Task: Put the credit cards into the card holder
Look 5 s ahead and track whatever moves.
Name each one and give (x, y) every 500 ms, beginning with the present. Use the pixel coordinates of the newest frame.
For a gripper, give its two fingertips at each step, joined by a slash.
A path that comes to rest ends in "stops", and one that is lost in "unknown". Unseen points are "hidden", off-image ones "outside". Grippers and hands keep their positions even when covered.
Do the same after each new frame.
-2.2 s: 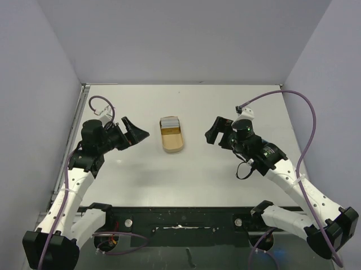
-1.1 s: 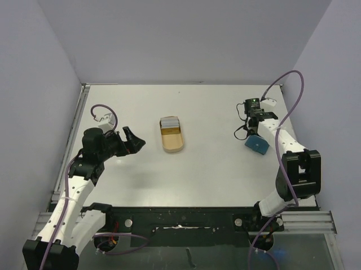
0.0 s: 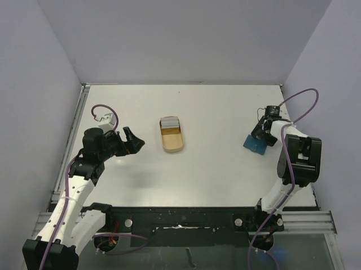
blue card holder: (256, 145) (237, 151) (219, 161) (203, 171) (197, 174) (197, 174) (193, 171) (189, 169) (193, 175) (204, 178) (179, 172)
robot's left gripper: (129, 143)/(143, 142) (130, 144)/(144, 143) (137, 147)/(150, 147) (140, 146)/(152, 143) (143, 151)/(154, 148) (146, 157)/(156, 154) (150, 162)/(160, 159) (159, 161)/(169, 163) (168, 160)/(176, 162) (170, 164)/(178, 163) (151, 153)/(158, 149)
robot's right gripper: (255, 138)/(264, 144) (234, 144)/(244, 147) (201, 157)/(211, 156) (191, 169)/(198, 167) (193, 173)/(200, 170) (196, 175)/(198, 174) (195, 174)/(195, 173) (185, 162)/(185, 161) (189, 163)/(189, 162) (199, 163)/(200, 163) (178, 160)/(178, 159)

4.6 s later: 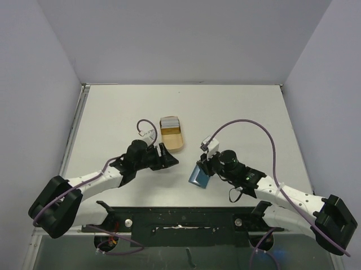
blue card holder: (200, 176) (172, 170) (172, 170) (173, 170) (174, 169) (176, 169) (177, 169) (177, 168) (175, 168) (176, 170) (177, 171)
robot's left gripper: (170, 163)/(178, 161) (148, 154)/(156, 150) (149, 167)/(157, 162) (158, 167)/(166, 162) (163, 167)/(166, 165) (165, 166)/(166, 166) (168, 167)/(168, 167) (166, 164)/(166, 164) (166, 165)/(166, 165) (166, 167)/(167, 166) (168, 168)/(168, 168)
robot's right gripper: (197, 162)/(198, 162) (171, 158)/(171, 158) (178, 167)/(178, 166) (187, 169)/(188, 168) (188, 168)/(188, 168) (189, 166)/(190, 165) (190, 165)/(191, 164) (193, 164)/(199, 162) (181, 156)/(186, 156) (178, 168)/(182, 168) (177, 167)/(181, 168)

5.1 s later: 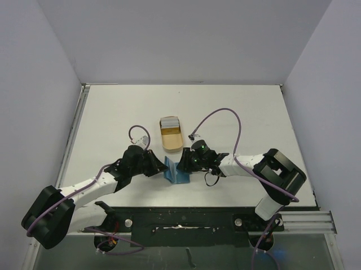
robot's right gripper: (177, 167)/(181, 168) (176, 167)/(181, 168) (176, 167)/(181, 167) (174, 165)/(182, 166) (169, 164)/(179, 165) (167, 166)/(176, 167) (169, 166)/(178, 168) (172, 167)/(182, 167) (183, 159)/(194, 159) (172, 164)/(181, 164) (179, 169)/(188, 169)

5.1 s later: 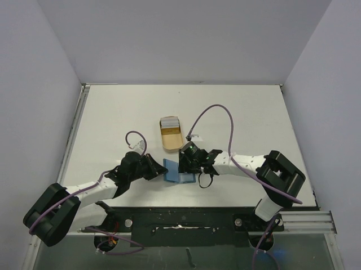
robot's left gripper: (167, 170)/(167, 170) (162, 173)/(164, 172) (161, 173)/(163, 172) (163, 172)/(163, 172) (163, 172)/(163, 172) (156, 170)/(160, 168) (159, 163)/(163, 162) (165, 167)/(170, 165) (167, 170)/(172, 168) (170, 171)/(174, 169) (174, 171)/(177, 169)
robot's right gripper: (180, 169)/(189, 169) (183, 170)/(193, 169) (186, 170)/(193, 169) (189, 171)/(198, 170) (192, 172)/(201, 170) (181, 165)/(189, 164) (179, 166)/(186, 165) (185, 169)/(192, 169) (187, 171)/(193, 171) stops

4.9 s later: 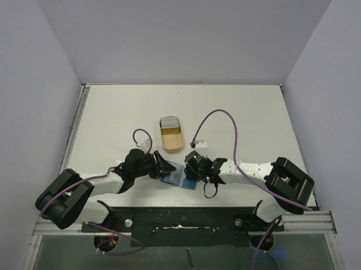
robot's left gripper: (172, 171)/(175, 169) (177, 172)/(180, 170) (181, 167)/(184, 165) (184, 166)/(187, 164) (190, 163)/(194, 162) (193, 162)/(196, 160) (183, 157)/(188, 155) (174, 164)/(180, 161) (173, 168)/(179, 166) stops
robot's right gripper: (188, 173)/(194, 173) (190, 169)/(196, 168) (191, 168)/(197, 167) (192, 165)/(200, 165) (196, 165)/(204, 165) (191, 170)/(197, 170) (194, 173)/(198, 173) stops

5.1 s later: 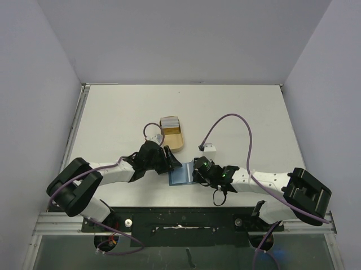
blue card holder: (185, 174) (189, 174) (190, 174) (191, 174) (191, 174) (190, 174) (190, 174) (189, 174) (184, 173) (178, 170) (178, 170)
robot's left gripper: (175, 168)/(181, 165) (180, 168)/(186, 165) (184, 166)/(190, 163) (181, 165)/(187, 163) (179, 166)/(185, 163) (180, 168)/(186, 165) (184, 168)/(190, 165) (187, 168)/(193, 165) (175, 166)/(182, 164) (164, 169)/(171, 166) (166, 167)/(174, 165)
robot's right gripper: (193, 174)/(198, 174) (193, 174)/(198, 174) (195, 175)/(198, 175) (195, 175)/(198, 175) (195, 175)/(198, 175) (195, 175)/(198, 175) (195, 175)/(198, 175) (194, 175)/(198, 175) (188, 174)/(191, 174) (182, 173)/(185, 173) (182, 173)/(185, 172)

